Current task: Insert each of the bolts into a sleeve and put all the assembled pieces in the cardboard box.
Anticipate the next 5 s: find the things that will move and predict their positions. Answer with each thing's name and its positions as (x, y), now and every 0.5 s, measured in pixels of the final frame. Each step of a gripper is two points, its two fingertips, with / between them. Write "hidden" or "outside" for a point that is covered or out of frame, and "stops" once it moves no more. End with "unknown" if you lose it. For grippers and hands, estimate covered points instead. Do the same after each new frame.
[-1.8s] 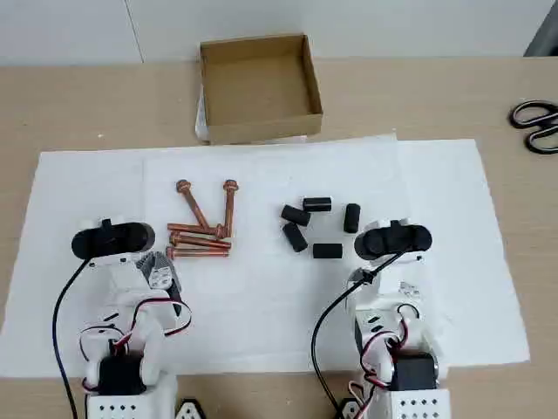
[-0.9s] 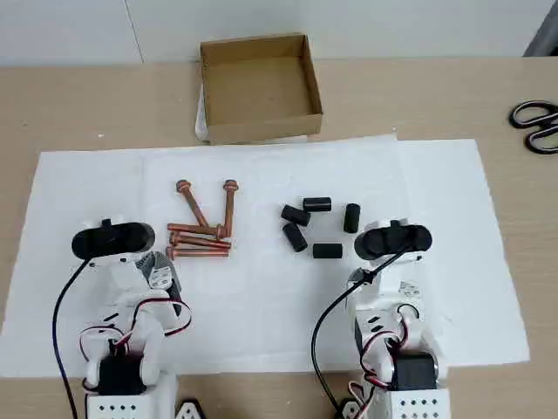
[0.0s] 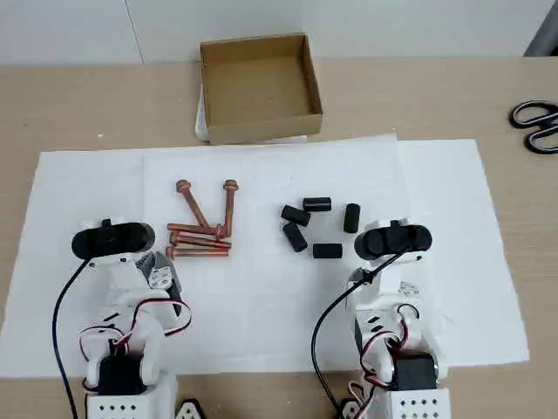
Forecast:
left gripper: (152, 252)/(158, 252) (152, 252)/(158, 252) (164, 251)/(171, 251) (177, 249)/(184, 250) (162, 224)/(170, 224) (150, 198)/(160, 199) (158, 187)/(170, 188) (173, 198)/(185, 200) stops
right gripper: (367, 254)/(374, 253) (366, 254)/(373, 253) (366, 254)/(373, 253) (366, 253)/(373, 252) (376, 223)/(384, 223) (379, 197)/(389, 198) (357, 203)/(374, 204) (342, 222)/(367, 223) (346, 211)/(376, 213) (344, 212)/(374, 215) (341, 215)/(369, 216)

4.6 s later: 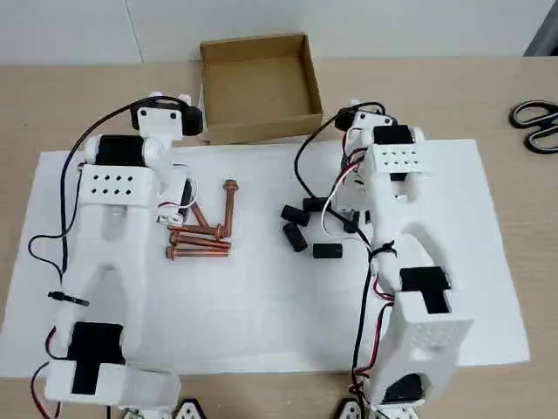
black sleeve: (351, 217) (351, 217) (351, 217) (353, 218) (352, 217) (358, 211) (388, 211) (406, 224) (427, 246) (427, 251) (427, 256)
left gripper: (173, 198)/(186, 200) (173, 197)/(186, 199) (173, 197)/(186, 198) (173, 196)/(186, 198) (175, 199)/(187, 201) (175, 199)/(187, 200) (180, 189)/(195, 191) (216, 186)/(236, 189) (219, 172)/(242, 175) (218, 180)/(242, 184) (218, 189)/(242, 193)
right gripper: (343, 213)/(373, 216) (341, 215)/(368, 217) (339, 217)/(364, 218) (343, 218)/(362, 218) (344, 216)/(360, 217) (350, 210)/(366, 211) (380, 209)/(396, 211) (398, 222)/(414, 225) (419, 243)/(435, 248) (419, 247)/(435, 253) (419, 252)/(434, 257)

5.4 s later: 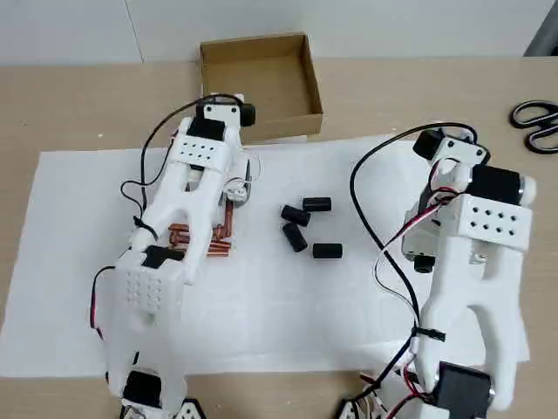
copper bolt: (229, 208) (229, 208) (229, 208) (226, 209) (234, 194) (242, 160) (230, 164) (214, 190) (215, 198) (248, 225) (249, 230)
black sleeve: (426, 258) (426, 258) (426, 258) (426, 258) (426, 258) hidden hidden hidden (299, 261) (280, 264) (279, 265)
left gripper: (217, 198)/(242, 203) (220, 189)/(243, 194) (221, 192)/(242, 196) (222, 191)/(236, 194) (232, 174)/(242, 177) (238, 142)/(249, 144) (222, 148)/(235, 150) (199, 176)/(215, 175) (192, 184)/(211, 178) (222, 212)/(247, 208) (223, 216)/(248, 211)
right gripper: (418, 255)/(434, 260) (418, 255)/(434, 260) (418, 255)/(434, 260) (418, 255)/(434, 260) (418, 255)/(434, 260) (410, 241)/(426, 244) (385, 242)/(402, 241) (348, 256)/(365, 250) (287, 263)/(304, 253) (266, 268)/(288, 257) (265, 269)/(287, 258)

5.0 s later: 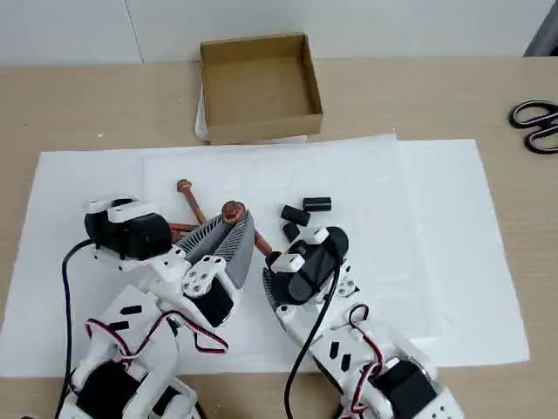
copper bolt: (249, 230) (252, 235) (254, 240) (257, 244) (258, 246) (260, 248) (268, 260) (277, 271) (278, 272) (282, 278) (286, 276)
black sleeve: (279, 265) (279, 270) (278, 275) (278, 278) (276, 278) (272, 279) (275, 275) hidden hidden hidden (288, 275)
left gripper: (223, 216)/(248, 211) (227, 218)/(252, 215) (231, 221)/(255, 218) (235, 223)/(258, 221) (237, 225)/(260, 224) (240, 227)/(263, 227) (246, 240)/(269, 239) (256, 250)/(278, 252) (255, 248)/(285, 253) (260, 245)/(297, 256) (239, 219)/(283, 230)
right gripper: (265, 269)/(287, 258) (265, 273)/(287, 262) (265, 278)/(286, 266) (265, 281)/(286, 270) (263, 281)/(284, 270) (258, 285)/(281, 272) (265, 281)/(286, 268) (269, 277)/(288, 265) (268, 278)/(287, 265) (269, 277)/(288, 264) (266, 272)/(290, 260)

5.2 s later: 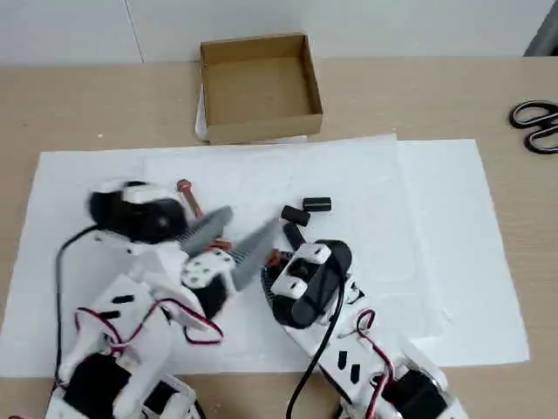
copper bolt: (288, 275) (333, 250) (350, 233) (334, 160) (317, 87) hidden hidden hidden hidden (296, 101) (296, 101)
black sleeve: (288, 275) hidden (350, 230) hidden hidden hidden hidden hidden hidden (296, 103) (296, 103)
left gripper: (230, 209)/(277, 220) (165, 151)/(209, 137) (181, 148)/(219, 140) (185, 133)/(221, 126) (188, 118)/(224, 113) (189, 119)/(220, 114) (189, 121)/(216, 116) (189, 121)/(213, 117) (188, 121)/(211, 116) (186, 123)/(210, 116) (186, 128)/(209, 121)
right gripper: (265, 271)/(291, 258) (318, 251)/(340, 242) (337, 231)/(357, 226) (323, 160)/(341, 156) (309, 89)/(326, 86) (300, 91)/(318, 87) (291, 93)/(311, 89) (287, 94)/(312, 90) (294, 96)/(324, 92) (302, 121)/(328, 112) (309, 172)/(323, 152)

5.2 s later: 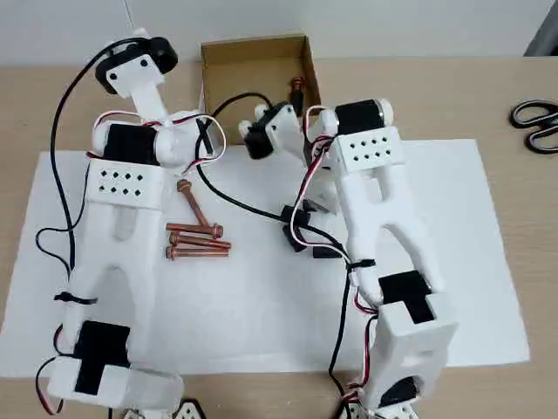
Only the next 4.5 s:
black sleeve: (295, 237) (295, 237) (295, 237) (295, 237) (295, 237) (295, 237) (295, 237) (295, 237) (293, 237) (280, 238)
right gripper: (312, 193)/(322, 168) (320, 230)/(330, 205) (317, 242)/(321, 216) (314, 251)/(317, 225) (317, 257)/(319, 232) (324, 260)/(326, 236) (326, 260)/(328, 238) (323, 260)/(325, 242) (321, 254)/(323, 238) (317, 246)/(320, 230)

